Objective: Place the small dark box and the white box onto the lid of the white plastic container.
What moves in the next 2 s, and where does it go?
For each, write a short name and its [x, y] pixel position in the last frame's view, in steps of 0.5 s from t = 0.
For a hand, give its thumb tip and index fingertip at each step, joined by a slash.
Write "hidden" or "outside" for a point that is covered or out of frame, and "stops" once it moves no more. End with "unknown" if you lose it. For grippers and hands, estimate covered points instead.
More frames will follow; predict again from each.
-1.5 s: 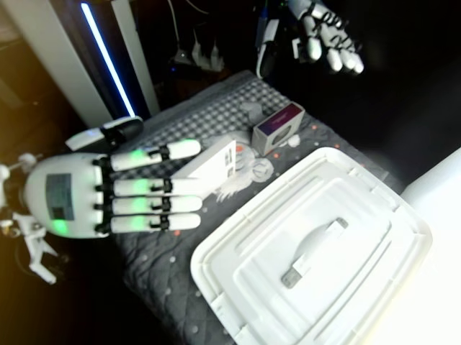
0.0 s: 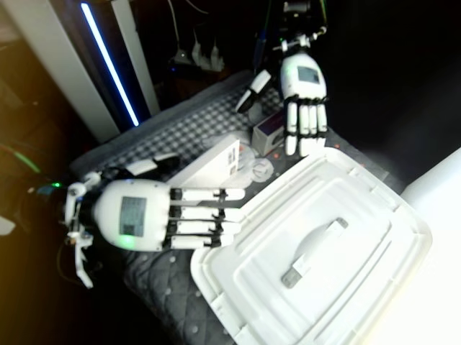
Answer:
small dark box: [279, 129] [277, 124] [284, 121] [324, 139] [349, 171]
flat white box: [204, 172] [201, 170] [202, 160] [231, 171] [253, 196]
left robot hand: [178, 160]/[244, 193] [167, 180]/[214, 194] [167, 175]/[214, 193] [201, 189]/[266, 205] [233, 206]/[323, 226]
right robot hand: [239, 111]/[290, 154] [266, 112]/[279, 142] [272, 109]/[281, 142] [306, 121]/[346, 153] [329, 146]/[403, 178]

